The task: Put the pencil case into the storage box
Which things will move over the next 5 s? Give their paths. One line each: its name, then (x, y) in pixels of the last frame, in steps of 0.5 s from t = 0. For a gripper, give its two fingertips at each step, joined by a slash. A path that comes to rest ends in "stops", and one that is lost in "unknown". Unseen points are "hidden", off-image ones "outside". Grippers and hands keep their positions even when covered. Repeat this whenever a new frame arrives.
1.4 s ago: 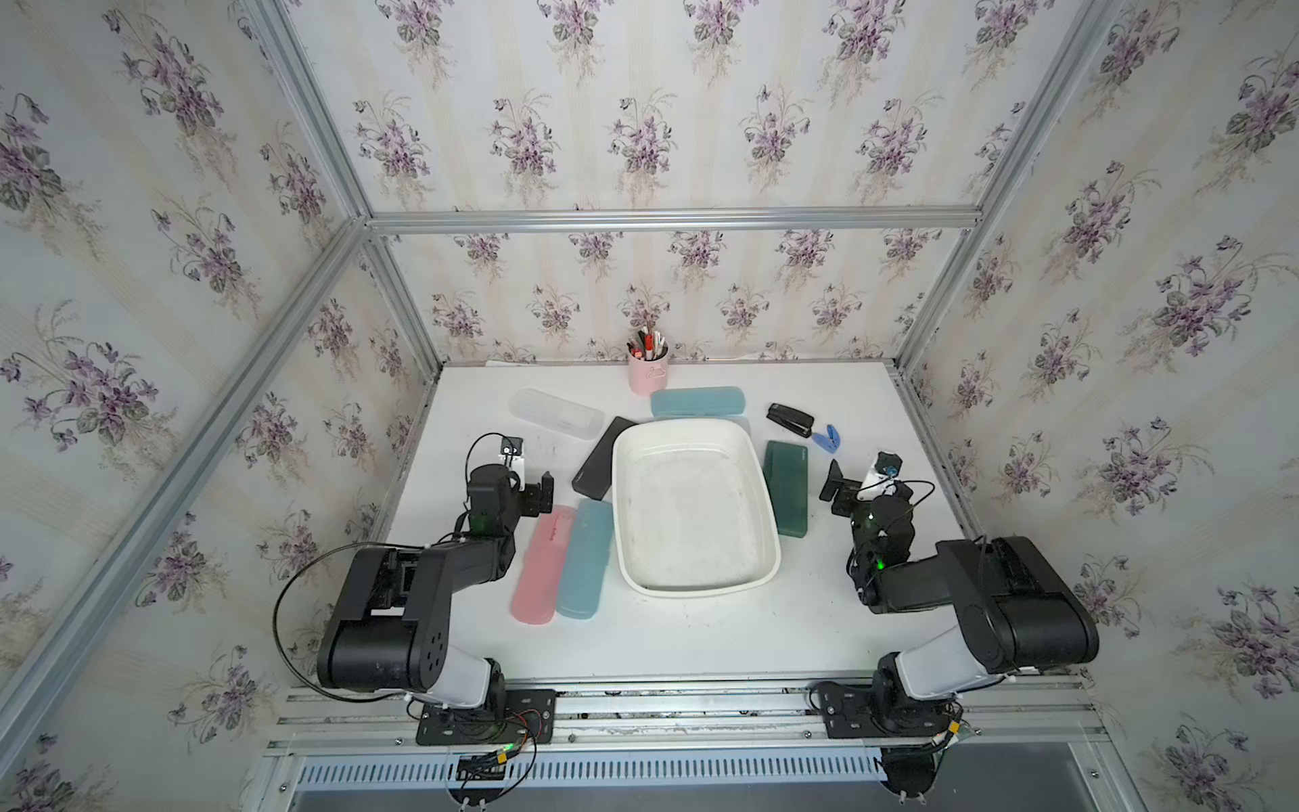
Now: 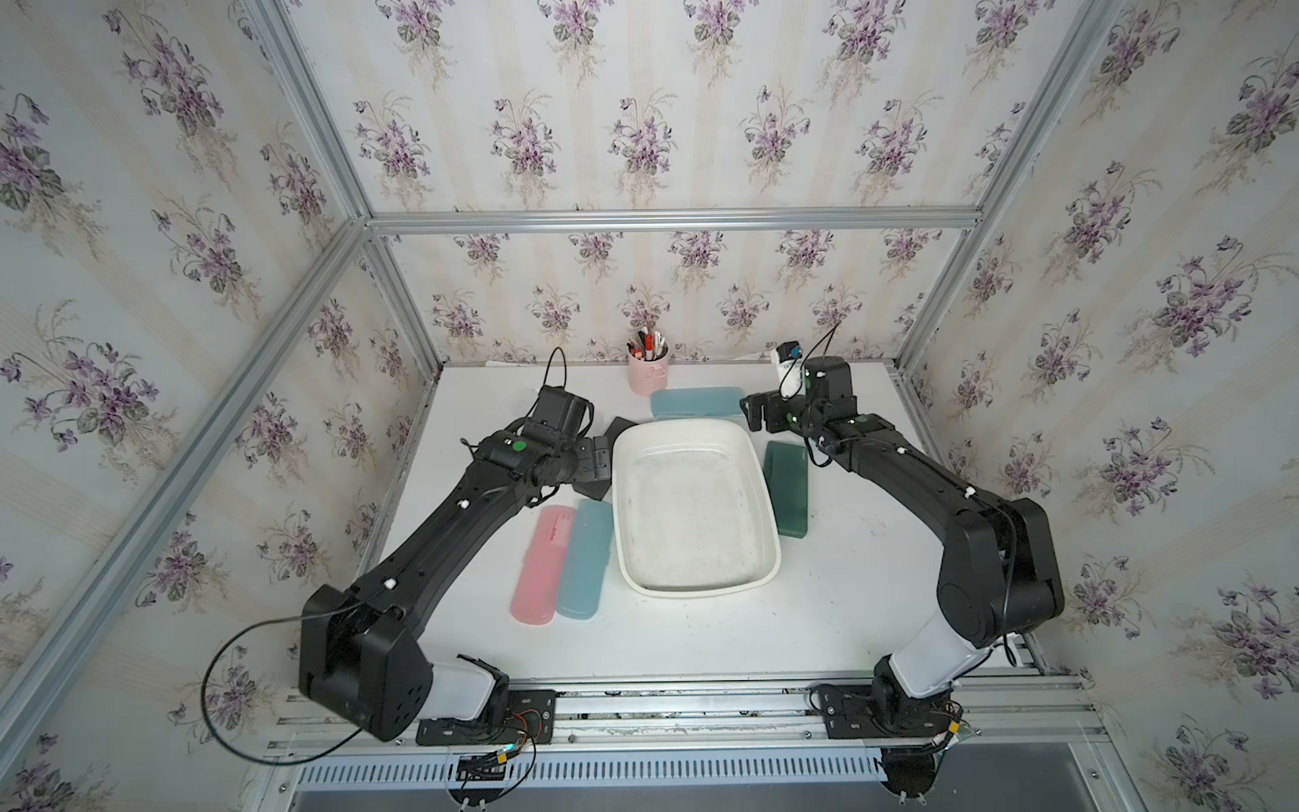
dark green pencil case: (786, 487) (786, 487) (786, 487) (786, 487) (787, 487) (792, 487) (812, 484) (829, 479) (834, 477) stops
robot's left gripper: (548, 464)/(600, 458) (638, 410)/(661, 445) (655, 432)/(665, 464) (643, 437)/(659, 467) (638, 438)/(655, 463) (632, 445)/(653, 467) (617, 466)/(645, 486) (613, 502)/(648, 524) (618, 517)/(660, 542) (589, 514)/(634, 536) (578, 521)/(624, 542)
robot's right gripper: (744, 400)/(788, 392) (748, 477)/(785, 507) (729, 531)/(755, 565) (739, 507)/(770, 541) (761, 566)/(791, 602) (763, 546)/(782, 561) (791, 476)/(810, 483) (777, 446)/(798, 446) (765, 437)/(811, 435) (817, 469)/(868, 474) (817, 476)/(866, 480)

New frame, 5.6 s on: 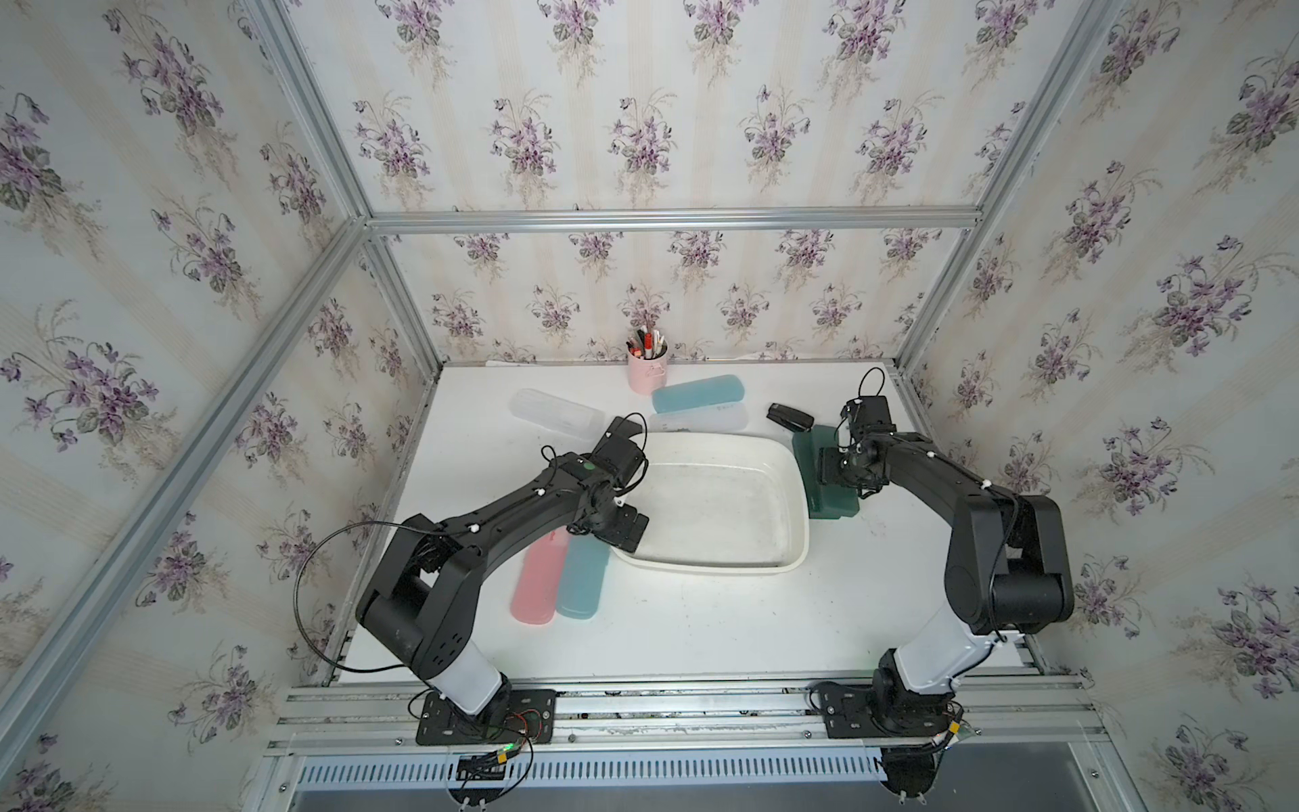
dark green pencil case: (834, 469) (827, 453) (771, 485) (747, 514) (738, 512) (734, 511) (731, 510) (729, 510) (731, 511) stops
dark green pencil case: (818, 475) (818, 475) (818, 475) (818, 475) (818, 475) (825, 470) (833, 464) (831, 461) (783, 473) (735, 486) (700, 498)
robot's left gripper: (588, 521)/(633, 540) (593, 526)/(638, 545) (595, 524)/(640, 541) (592, 529)/(637, 547) (590, 525)/(636, 542) (587, 527)/(633, 545) (588, 525)/(633, 544) (586, 513)/(633, 531) (574, 505)/(623, 521) (557, 516)/(607, 530) (557, 518)/(606, 532)
robot's right gripper: (819, 473)/(853, 477) (816, 447)/(851, 453) (758, 490)/(793, 494) (749, 503)/(800, 510) (817, 468)/(869, 481) (800, 479)/(847, 484) (804, 480)/(839, 484) (814, 457)/(851, 465) (698, 483)/(733, 487) (670, 487)/(702, 495) (683, 500)/(716, 508)

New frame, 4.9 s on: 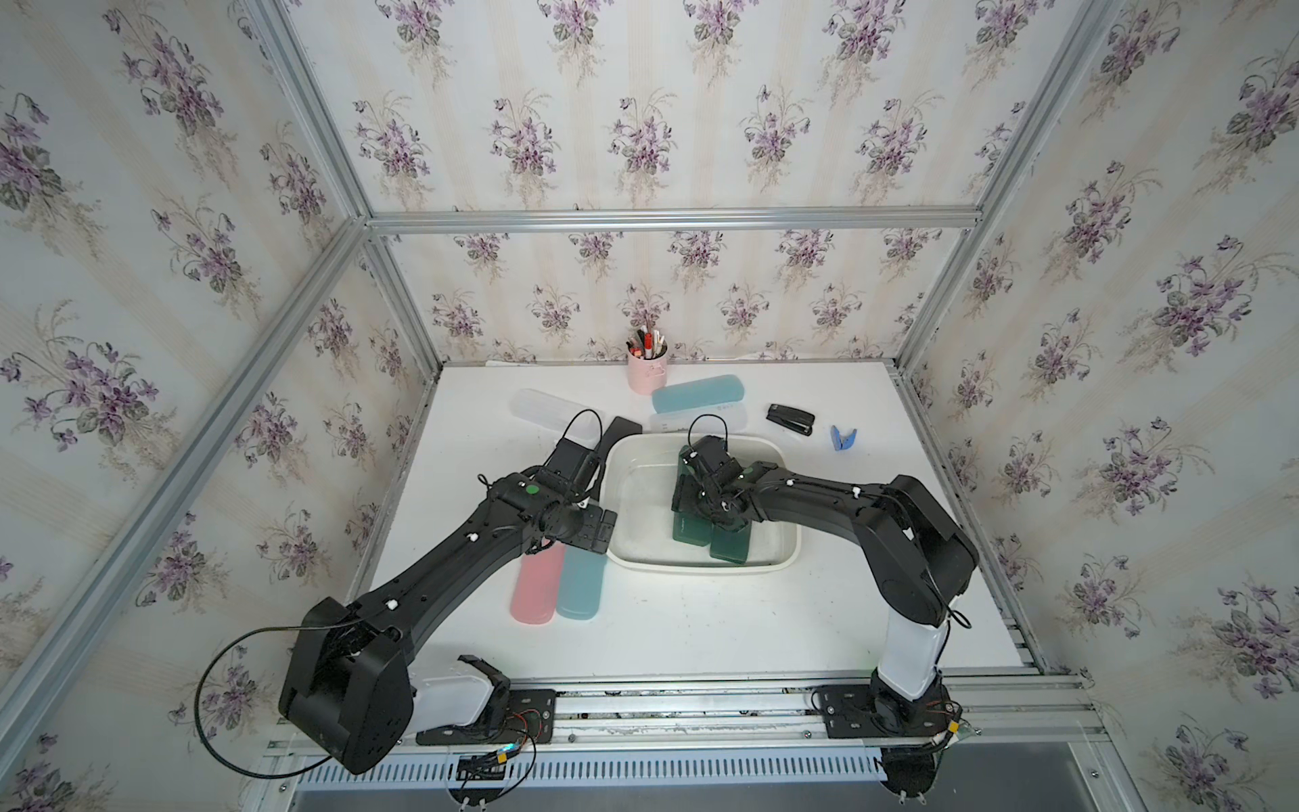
white storage box: (702, 501) (707, 501) (710, 501) (728, 503) (733, 503) (733, 503) (733, 503) (737, 501) stops
dark green pencil case: (735, 514) (758, 514) (760, 514) (774, 515) (777, 516) (777, 516) (777, 516) (781, 514) stops
dark green pencil case: (696, 495) (715, 509) (718, 512) (733, 513) (737, 514) (737, 514) (737, 514) (743, 512) stops
robot's left gripper: (557, 518)/(606, 533) (554, 520)/(603, 535) (550, 542)/(600, 556) (558, 565)/(607, 580) (570, 566)/(617, 582) (569, 563)/(617, 579) (570, 563)/(618, 576) (577, 556)/(625, 563) stops
robot's right gripper: (676, 498)/(709, 507) (698, 500)/(741, 509) (725, 491)/(773, 498) (765, 491)/(814, 499) (770, 477)/(821, 483) (773, 480)/(824, 486) (774, 476)/(827, 480) (778, 471)/(831, 476) (781, 470)/(835, 474) (786, 475)/(840, 479) (787, 478)/(842, 482)

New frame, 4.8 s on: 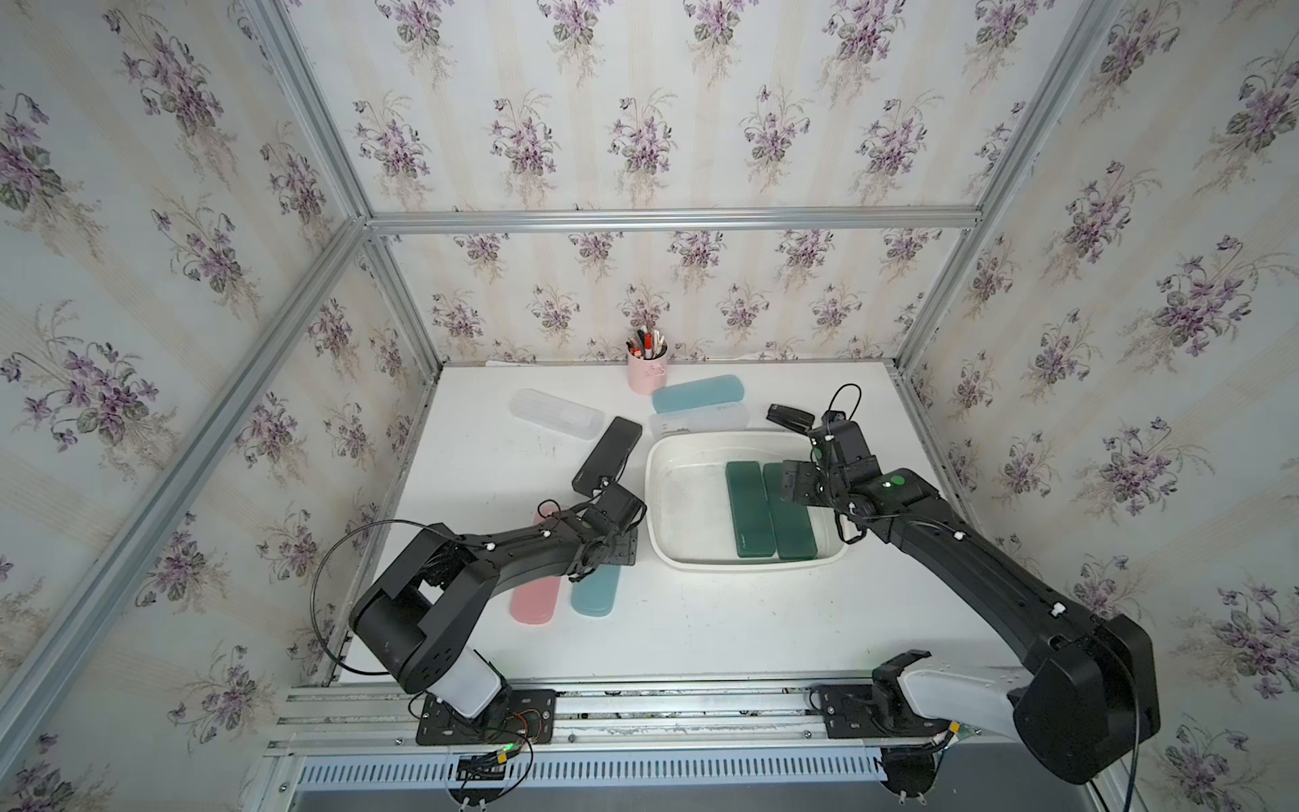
light blue pencil case: (601, 556) (586, 561) (595, 557) (642, 538) (689, 519) (706, 512) stops
robot's left gripper: (586, 548)/(624, 552) (569, 565)/(609, 570) (573, 513)/(617, 520) (664, 468)/(705, 475) (694, 488)/(733, 489) (694, 491)/(741, 488) (612, 451)/(664, 457) (526, 526)/(577, 535) (518, 558)/(569, 562) (522, 561)/(572, 565) (514, 572)/(565, 566)

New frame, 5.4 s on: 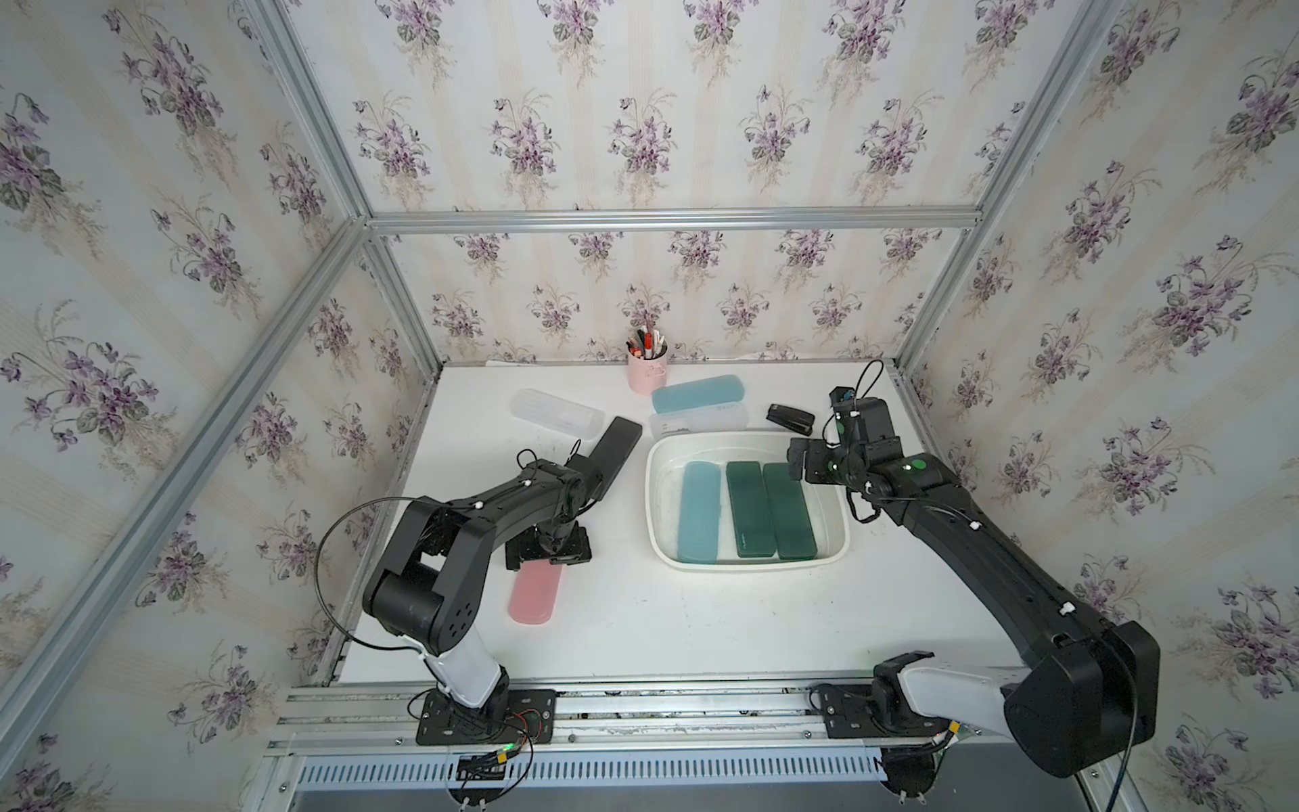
pink pencil case: (542, 564) (547, 560) (553, 555) (556, 552) (563, 552) (568, 552) (582, 529) (606, 491) (685, 488) (699, 501) (696, 507)
robot's left gripper: (519, 572)/(570, 567) (548, 557)/(598, 552) (566, 516)/(616, 512) (538, 543)/(588, 542) (541, 553)/(590, 551) (549, 554)/(593, 551) (549, 544)/(590, 540) (572, 490)/(615, 486) (680, 475)/(721, 478) (682, 492)/(725, 497) (680, 473)/(730, 477)

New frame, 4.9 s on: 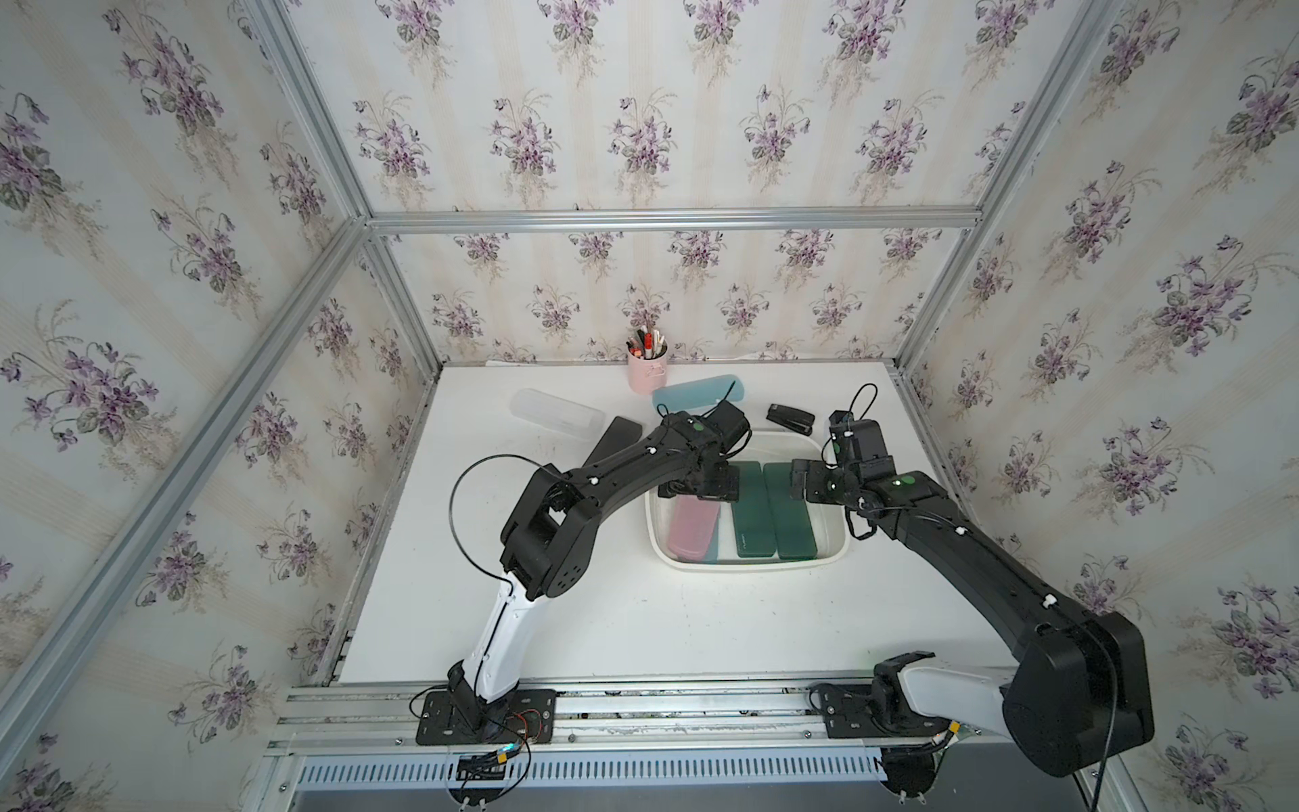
black pencil case: (605, 457) (605, 457) (606, 459) (607, 461) (603, 463) (596, 455) (616, 450) (669, 468) (721, 486) (749, 497) (747, 497)
robot's left gripper: (678, 491)/(727, 494) (589, 427)/(637, 438) (591, 439)/(628, 462) (594, 443)/(630, 464) (595, 452)/(624, 468) (573, 445)/(606, 458) (609, 460)/(649, 463) (716, 483)/(756, 487) (728, 491)/(773, 495) (713, 472)/(764, 476) (547, 414)/(591, 401)

